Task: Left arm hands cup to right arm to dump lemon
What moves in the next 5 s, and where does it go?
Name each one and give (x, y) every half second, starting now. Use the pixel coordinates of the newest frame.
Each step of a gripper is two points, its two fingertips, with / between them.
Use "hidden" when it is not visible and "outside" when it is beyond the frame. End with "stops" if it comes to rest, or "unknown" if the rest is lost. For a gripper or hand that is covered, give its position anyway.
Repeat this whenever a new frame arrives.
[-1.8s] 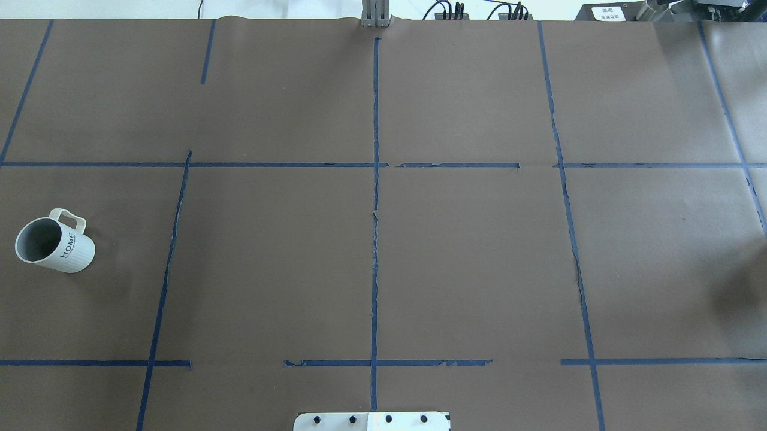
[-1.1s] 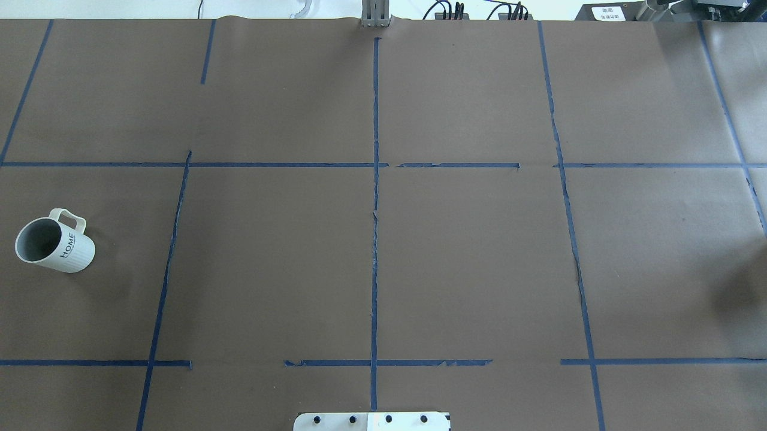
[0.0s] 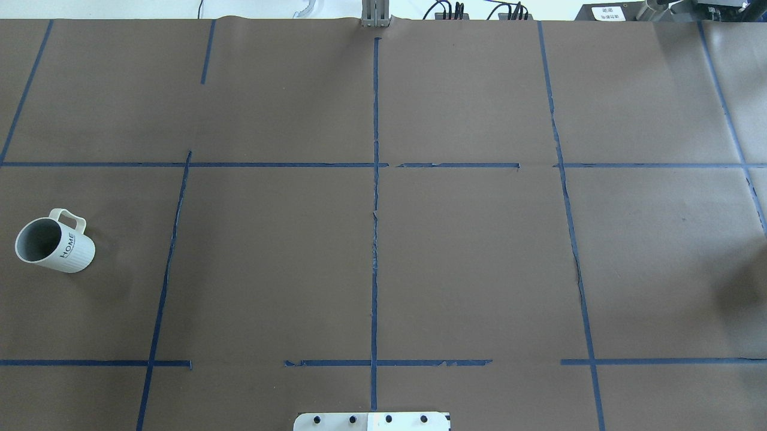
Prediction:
white mug: (55, 243) (55, 243) (55, 243) (55, 243) (55, 243) (65, 240) (117, 208) (199, 180) (294, 166) (347, 151) (393, 156)
robot's left gripper: outside outside outside outside/(13, 217) (7, 229)/(53, 231) (34, 231)/(51, 231) (73, 205)/(75, 205) (184, 176)/(187, 176) (268, 165)/(271, 165) (327, 144)/(330, 143) (370, 156)/(373, 155)
robot's right gripper: outside outside outside outside outside outside outside (711, 185)/(742, 171) (583, 144)/(622, 126) (483, 172)/(527, 147) (429, 217)/(474, 189)

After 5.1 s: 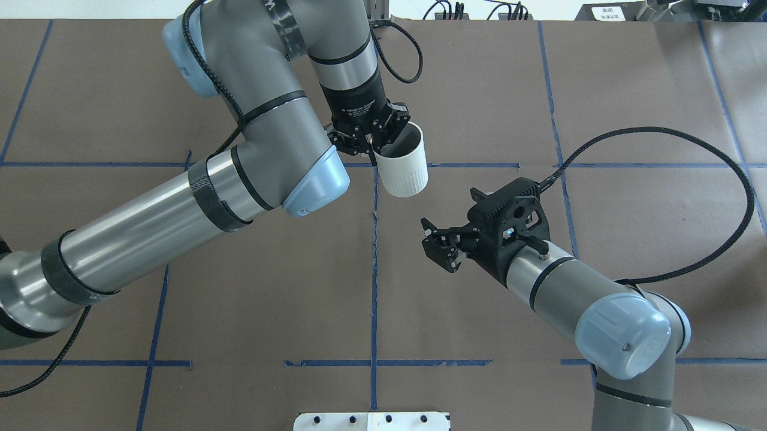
white mug: (401, 159) (419, 175) (425, 182) (429, 185) (433, 187) (438, 189) (441, 193) (497, 170) (598, 166) (682, 160) (733, 159)
yellow lemon: hidden hidden hidden hidden hidden hidden (447, 189) (489, 175) hidden hidden hidden
robot's left gripper: (375, 159)/(378, 158) (392, 175)/(395, 174) (400, 186)/(403, 185) (403, 190)/(405, 189) (410, 196)/(412, 196) (410, 203)/(422, 199) (391, 199)/(450, 183) (380, 198)/(441, 180) (357, 197)/(417, 180) stops
robot's right gripper: (425, 220)/(470, 193) (414, 221)/(459, 194) (409, 216)/(455, 189) (410, 210)/(457, 184) (406, 206)/(453, 180) (410, 202)/(453, 179) (419, 198)/(460, 177) (473, 175)/(518, 161) (564, 167)/(610, 159) (651, 167)/(696, 166) (700, 154)/(743, 157)

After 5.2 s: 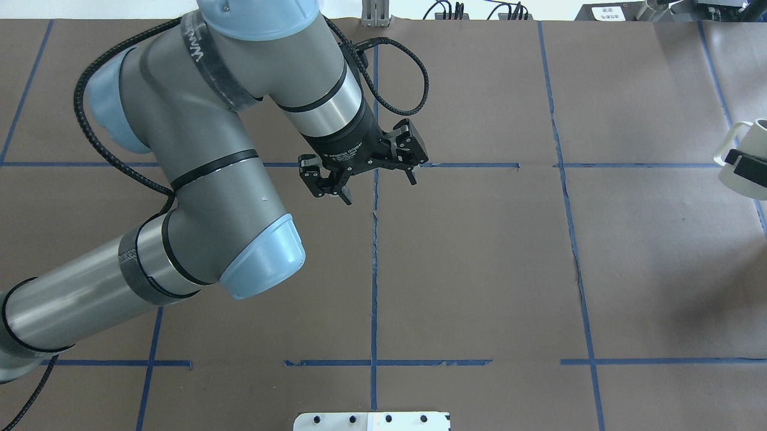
white mug: (753, 160) hidden hidden hidden hidden hidden hidden hidden hidden hidden (674, 74)
robot's left gripper: (351, 197)/(410, 179) (351, 196)/(409, 179) (350, 194)/(409, 177) (350, 193)/(409, 175) (351, 193)/(410, 175) (350, 192)/(410, 174) (349, 192)/(409, 175) (349, 193)/(409, 175) (347, 193)/(407, 176) (347, 193)/(406, 175) (341, 181)/(400, 162)
robot's right gripper: (735, 154)/outside outside outside outside outside outside outside outside outside outside (692, 41)/(680, 84)

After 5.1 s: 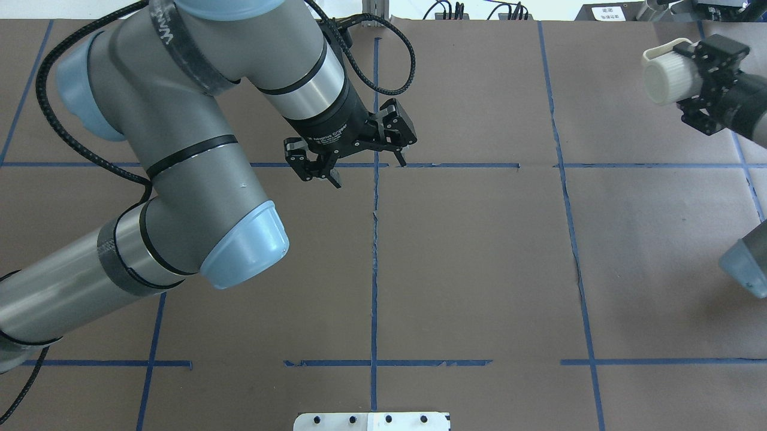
white mug: (674, 74) (581, 93) (494, 125) (441, 160) (427, 172) (422, 173) (420, 175) (418, 177) stops
robot's left gripper: (341, 179)/(400, 160) (335, 166)/(394, 146) (332, 150)/(392, 128) (342, 145)/(403, 123) (341, 151)/(401, 130) (358, 173)/(410, 156) (372, 181)/(411, 169) (377, 181)/(406, 172) (379, 181)/(404, 173) (390, 179)/(392, 178) (392, 176)/(394, 175)
robot's right gripper: (672, 46)/(665, 87) (558, 79)/(580, 103) (463, 125)/(505, 132) (408, 169)/(455, 168) (401, 178)/(450, 171) (398, 176)/(447, 167) (396, 177)/(445, 167) (395, 179)/(444, 168) (393, 181)/(443, 170) (391, 183)/(446, 171) (393, 190)/(447, 177)

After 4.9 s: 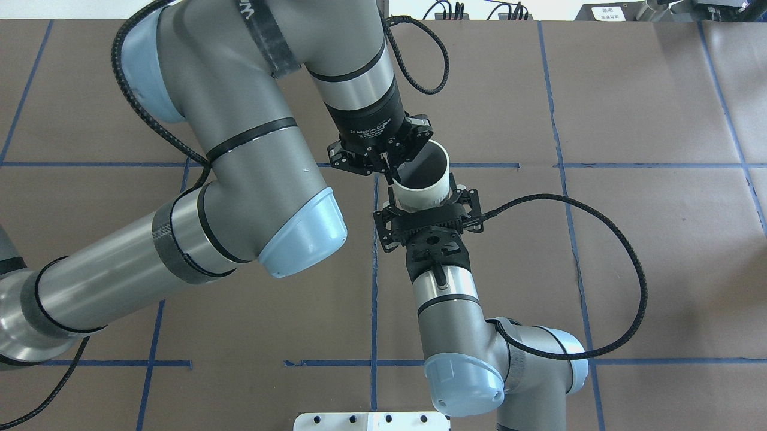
white mug: (421, 177) (360, 163) (291, 154) (137, 192) (62, 193) (46, 204) (41, 215) (50, 224) (55, 234) (49, 242) (49, 242)
robot's left gripper: (392, 177)/(394, 176) (367, 135)/(369, 134) (257, 152)/(260, 151) (103, 179)/(105, 179) (20, 177)/(22, 177) (0, 193)/(2, 193) (4, 201)/(6, 201) (22, 212)/(24, 213) (23, 220)/(25, 220) (7, 219)/(28, 224) outside
robot's right gripper: (393, 189)/(447, 176) (390, 203)/(442, 189) (415, 195)/(465, 181) (490, 163)/(541, 146) (595, 124)/(645, 107) (693, 112)/(743, 95) (714, 112)/(766, 95) (715, 111)/(766, 94) (714, 110)/(766, 93) (720, 116)/outside (762, 154)/outside

